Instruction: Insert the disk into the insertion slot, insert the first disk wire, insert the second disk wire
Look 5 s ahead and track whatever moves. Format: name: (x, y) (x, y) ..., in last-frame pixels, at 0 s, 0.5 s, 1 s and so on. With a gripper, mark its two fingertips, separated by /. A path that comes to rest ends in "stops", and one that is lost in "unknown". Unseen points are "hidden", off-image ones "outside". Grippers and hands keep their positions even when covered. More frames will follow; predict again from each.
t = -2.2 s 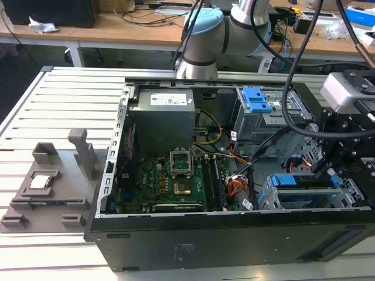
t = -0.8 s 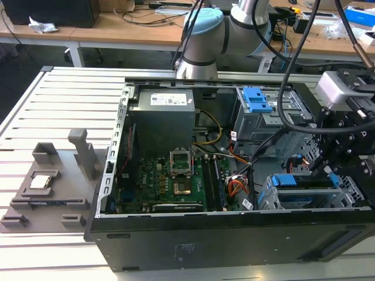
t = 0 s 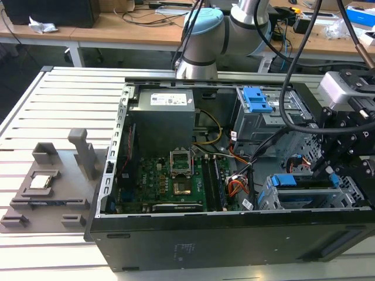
gripper: (320, 168)/(322, 171) (319, 168)/(321, 172) (318, 169)/(320, 173) (317, 170)/(319, 174) (317, 170)/(319, 174) (318, 166)/(322, 173) (323, 159)/(326, 164) (330, 153)/(330, 153) (332, 150)/(332, 151) stops

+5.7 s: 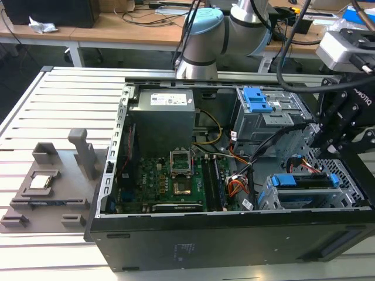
gripper: (318, 144)/(324, 154) (309, 148)/(314, 157) (297, 152)/(302, 162) (294, 153)/(299, 163) (294, 154)/(299, 164) (296, 157)/(298, 162) (296, 158)/(298, 162) (296, 157)/(299, 163) (296, 157)/(300, 166) (299, 164)/(304, 172) (300, 165)/(304, 173)

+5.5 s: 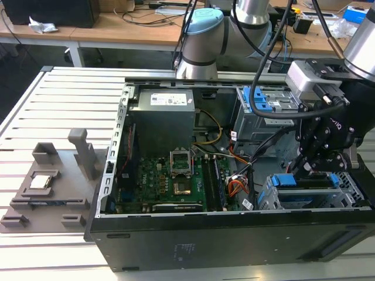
gripper: (301, 168)/(302, 170) (302, 169)/(303, 171) (306, 170)/(307, 172) (305, 168)/(307, 170) (307, 168)/(308, 170) (308, 168)/(309, 171) (309, 169)/(310, 171) (308, 170)/(309, 172) (308, 171)/(309, 173) (308, 171)/(309, 174) (311, 162)/(315, 168)

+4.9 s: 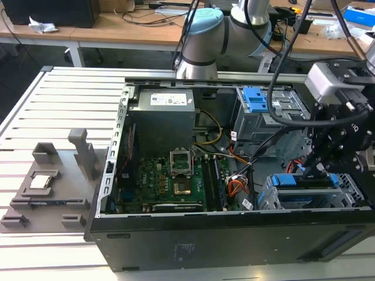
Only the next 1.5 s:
gripper: (310, 164)/(313, 170) (316, 156)/(318, 160) (321, 152)/(321, 152) (322, 150)/(322, 150)

